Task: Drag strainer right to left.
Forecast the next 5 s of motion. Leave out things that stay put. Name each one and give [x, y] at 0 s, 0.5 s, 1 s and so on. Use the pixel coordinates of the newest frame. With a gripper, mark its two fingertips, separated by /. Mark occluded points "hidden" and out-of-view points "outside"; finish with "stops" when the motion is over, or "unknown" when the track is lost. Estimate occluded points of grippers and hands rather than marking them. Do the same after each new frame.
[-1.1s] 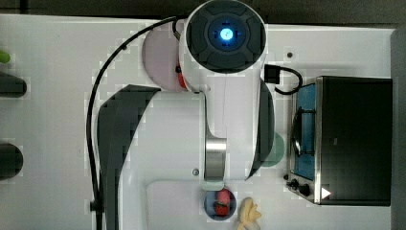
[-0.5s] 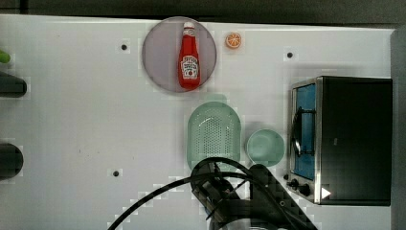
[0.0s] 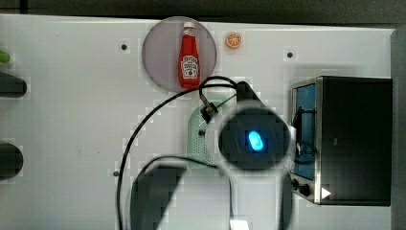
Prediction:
green oval strainer: [214, 137] [214, 137] [214, 137] [214, 137] [208, 137] [201, 137] [177, 138] [155, 138] [138, 137] [122, 135] [103, 134]
gripper: [237, 155]/[213, 121] [220, 151]/[208, 123] [211, 139]/[205, 112] [205, 149]/[202, 124] [195, 149]/[191, 124] [184, 150]/[184, 125] [155, 146]/[155, 121] [134, 155]/[133, 130] [117, 151]/[116, 126] [101, 148]/[100, 122] [91, 146]/[92, 120]

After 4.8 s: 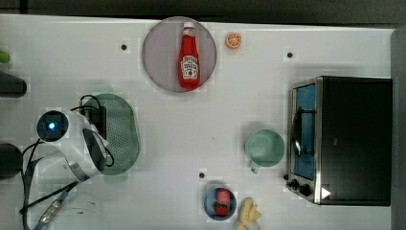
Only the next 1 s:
green oval strainer: [112, 134] [89, 135] [88, 136]
gripper: [94, 145]/[94, 121] [86, 144]/[86, 119] [77, 148]/[77, 122]

